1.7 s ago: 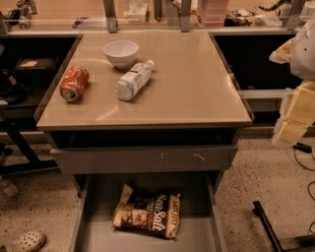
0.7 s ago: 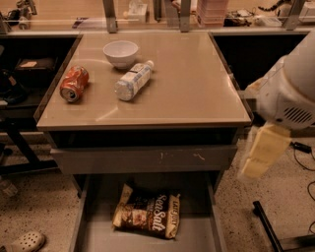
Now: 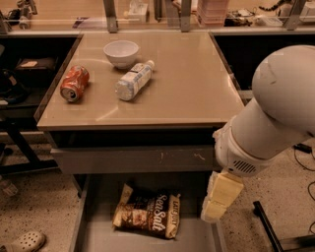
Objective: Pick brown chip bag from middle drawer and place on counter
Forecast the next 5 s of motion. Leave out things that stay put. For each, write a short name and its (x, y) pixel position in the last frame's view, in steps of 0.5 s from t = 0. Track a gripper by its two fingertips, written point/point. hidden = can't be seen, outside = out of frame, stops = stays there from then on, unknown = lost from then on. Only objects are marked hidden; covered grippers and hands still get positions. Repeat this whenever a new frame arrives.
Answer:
robot gripper: (207, 220)/(214, 135) (199, 227)/(206, 146) (176, 234)/(185, 162) (156, 239)/(166, 175) (153, 241)/(165, 177) (149, 243)/(161, 183) (144, 245)/(158, 188) (140, 242)/(156, 190) (139, 239)/(155, 192) (139, 240)/(155, 194) (139, 239)/(154, 197)

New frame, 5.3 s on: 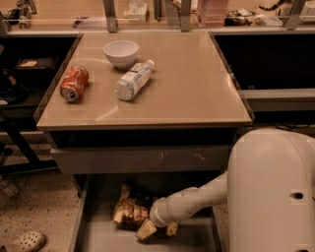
brown chip bag: (146, 211) (146, 210) (146, 210) (148, 207) (156, 204) (158, 195) (160, 194) (167, 192) (173, 189) (181, 177) (193, 145)
robot gripper: (139, 237)/(153, 199) (141, 229)/(150, 204) (142, 221)/(147, 209) (145, 215)/(149, 206) (153, 212)/(157, 203) (155, 203)/(158, 194) (157, 202)/(160, 193) (163, 201)/(167, 191) (170, 199)/(173, 189) (178, 187)/(182, 176) (189, 156)/(193, 144)

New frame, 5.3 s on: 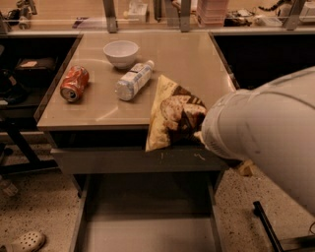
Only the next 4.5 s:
brown chip bag: (201, 123) (204, 99) (207, 75) (195, 79) (190, 81) (190, 80) (189, 83) (188, 85) stops
robot gripper: (196, 135)/(201, 122) (199, 108)/(204, 96) (201, 80)/(206, 69) (191, 84)/(195, 73) (186, 85)/(190, 75) (186, 85)/(190, 75) (183, 89)/(192, 71) (176, 100)/(197, 63) (177, 102)/(204, 52) (182, 98)/(209, 48)

